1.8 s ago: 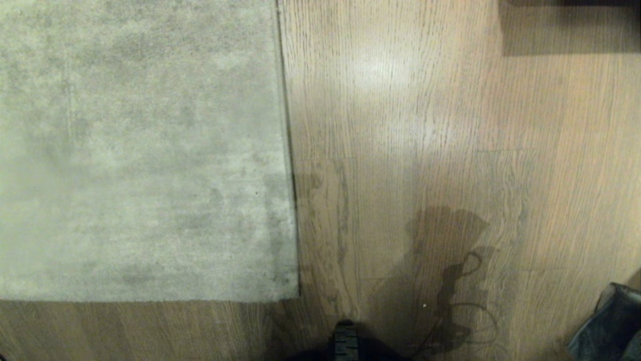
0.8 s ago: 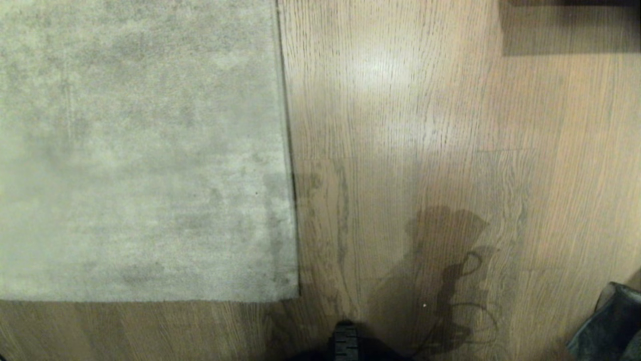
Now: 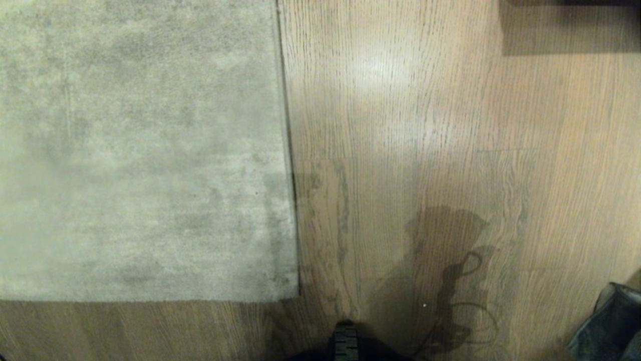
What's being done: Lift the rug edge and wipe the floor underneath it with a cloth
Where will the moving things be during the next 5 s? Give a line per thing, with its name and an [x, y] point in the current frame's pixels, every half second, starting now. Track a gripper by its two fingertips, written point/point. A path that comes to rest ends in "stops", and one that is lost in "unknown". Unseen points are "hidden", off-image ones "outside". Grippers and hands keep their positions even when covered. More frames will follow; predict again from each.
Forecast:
robot's left gripper: outside outside [141, 345]/[142, 346] [218, 288]/[228, 293] [254, 261]/[286, 274] [260, 257]/[299, 274] [255, 248]/[293, 271] [259, 233]/[297, 254] [262, 224]/[298, 243] [255, 223]/[291, 242] [242, 229]/[278, 248]

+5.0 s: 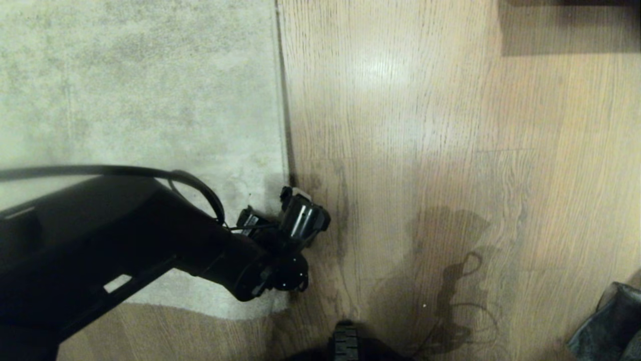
grey-green rug: [143, 153] [140, 154] [135, 153] [130, 150] [129, 147] stops
robot's left gripper: [242, 229]/[278, 248] [218, 227]/[256, 248] [187, 239]/[230, 260] [165, 257]/[210, 281] [163, 267]/[208, 295] [163, 262]/[211, 290] [161, 260]/[209, 290] [157, 263]/[204, 297] [153, 273]/[198, 308] [168, 294]/[190, 309] [182, 307]/[186, 309]

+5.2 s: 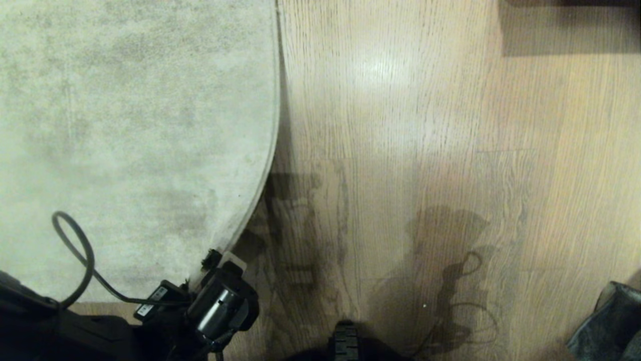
grey-green rug: [129, 144] [129, 143] [129, 141] [128, 139] [128, 138] [128, 138] [128, 139] [133, 140] [149, 141] [160, 142] [159, 143]
robot's left gripper: [185, 304]/[188, 306] [183, 295]/[187, 297] [179, 251]/[183, 254] [184, 226]/[188, 229] [174, 227]/[178, 230] [167, 237]/[172, 239] [165, 244]/[169, 246] [165, 245]/[169, 248] [165, 247]/[169, 250] [166, 247]/[170, 250] [170, 248]/[174, 251]

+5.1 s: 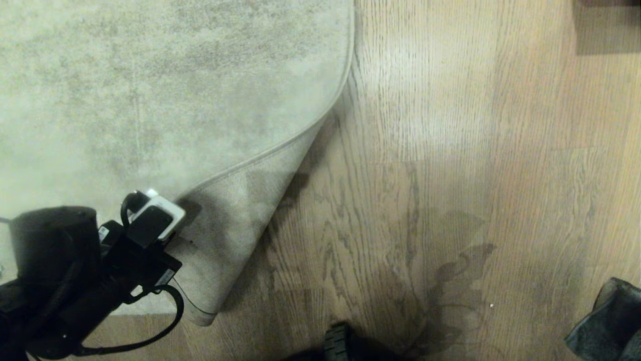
grey-green rug: [158, 143] [153, 141] [147, 139] [147, 139] [146, 137] [137, 135] [135, 134] [136, 134] [135, 133] stops
robot's left gripper: [171, 248]/[175, 251] [172, 249]/[176, 252] [176, 251]/[180, 254] [181, 252]/[185, 255] [180, 254]/[184, 256] [180, 257]/[184, 260] [178, 256]/[182, 259] [179, 252]/[183, 254] [173, 243]/[178, 245] [156, 235]/[160, 237] [150, 234]/[154, 236]

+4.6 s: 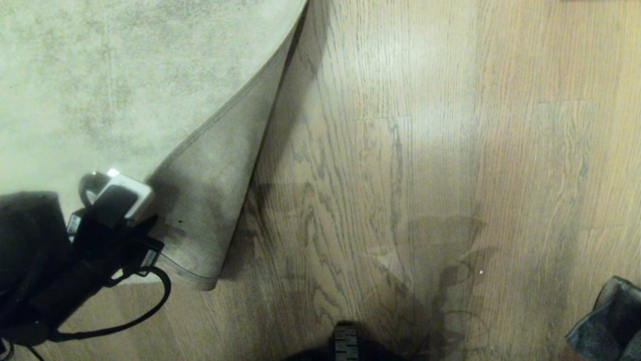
dark grey cloth: [610, 324] [610, 324] [610, 324] [605, 310] [528, 279] [381, 253] [313, 232] [300, 207] [319, 172] [313, 172] [294, 194]
robot's left gripper: [154, 235]/[159, 237] [150, 234]/[154, 236] [143, 233]/[148, 235] [142, 235]/[147, 237] [143, 238]/[147, 240] [144, 241]/[149, 243] [144, 243]/[149, 245] [144, 248]/[149, 250] stops
robot's right gripper: outside outside outside outside [558, 279]/[559, 277] [384, 249]/[386, 247] [299, 240]/[301, 238] [302, 204]/[303, 203] [331, 162]/[333, 161] [329, 155]/[331, 154] [278, 235]/[280, 233]

